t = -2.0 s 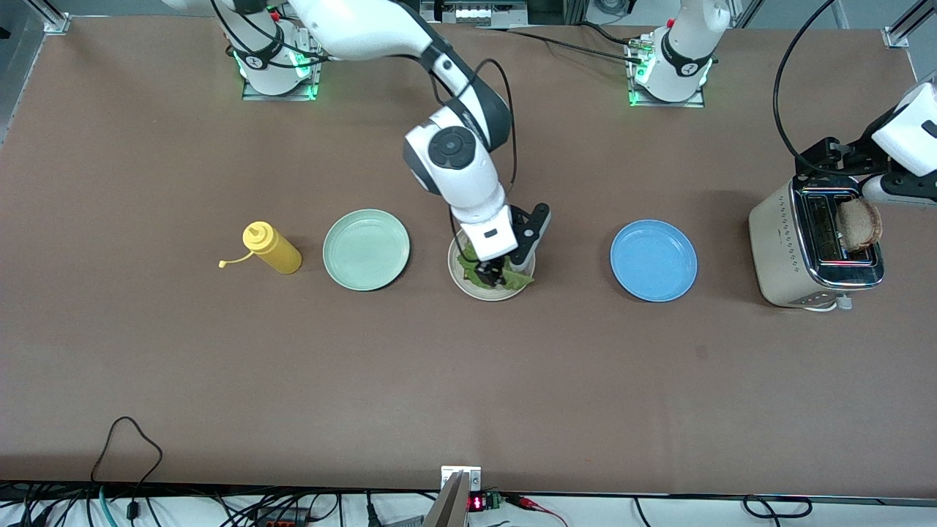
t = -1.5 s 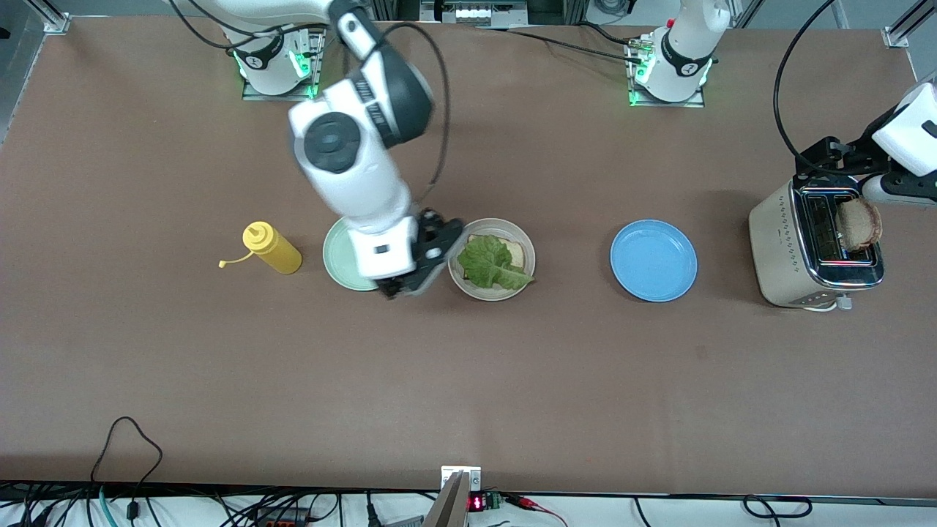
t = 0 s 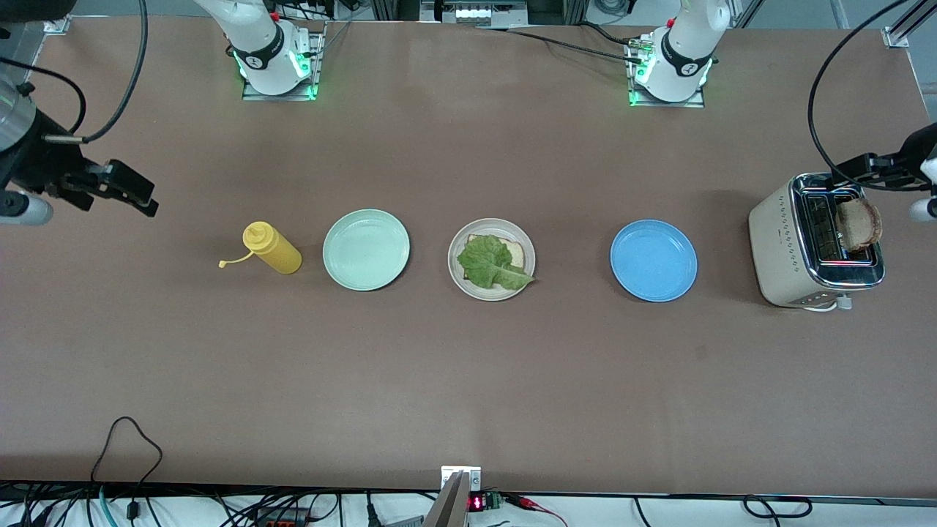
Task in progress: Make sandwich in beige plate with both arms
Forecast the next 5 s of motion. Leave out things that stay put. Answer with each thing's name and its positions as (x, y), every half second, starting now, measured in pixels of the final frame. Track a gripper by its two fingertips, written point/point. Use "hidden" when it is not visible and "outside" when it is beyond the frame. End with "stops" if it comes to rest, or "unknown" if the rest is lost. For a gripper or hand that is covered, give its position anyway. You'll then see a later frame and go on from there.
toasted bread slice: (855, 225) (855, 225) (855, 225) (855, 226) (856, 226) (852, 226) (818, 222) (784, 217) (694, 225) (566, 251) (513, 261)
robot's left gripper: (829, 186)/(884, 185) (876, 200)/(924, 197) (883, 218)/(929, 223) (859, 218)/(902, 223) (860, 219)/(877, 221) (869, 220)/(874, 221) (905, 187)/(911, 188) (850, 194)/(854, 196) (710, 206)/(713, 208) (590, 243)/(592, 244) (531, 259)/(533, 260)
robot's right gripper: (92, 205)/(152, 211) (103, 165)/(163, 172) (99, 176)/(158, 184) (76, 181)/(137, 187) (72, 181)/(132, 187) (81, 181)/(142, 182) stops

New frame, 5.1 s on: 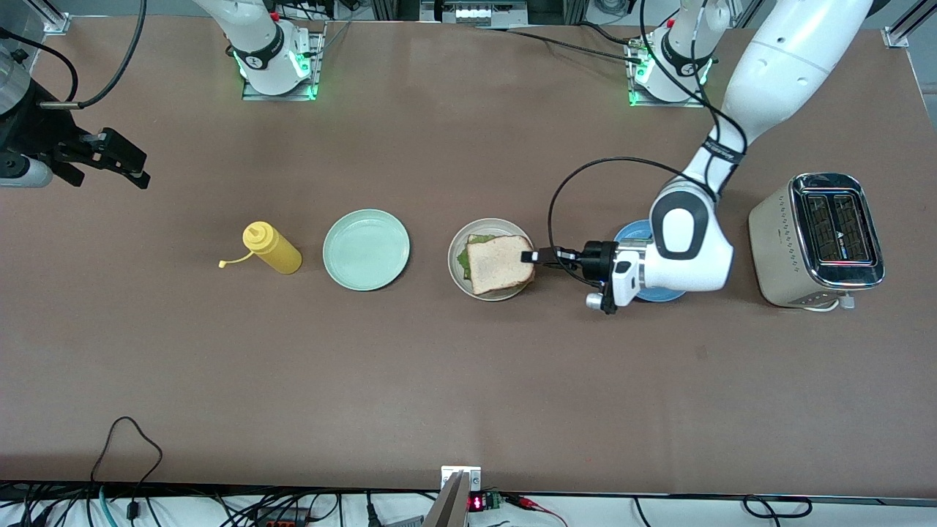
robot's left gripper: (522, 257)/(523, 258) (519, 254)/(520, 255) (511, 252)/(514, 253) (515, 252)/(527, 260) (531, 247)/(550, 261) (588, 232)/(619, 250) (661, 222)/(704, 238) (741, 208)/(798, 221) (799, 196)/(863, 202) (788, 176)/(850, 182) (784, 176)/(845, 182)

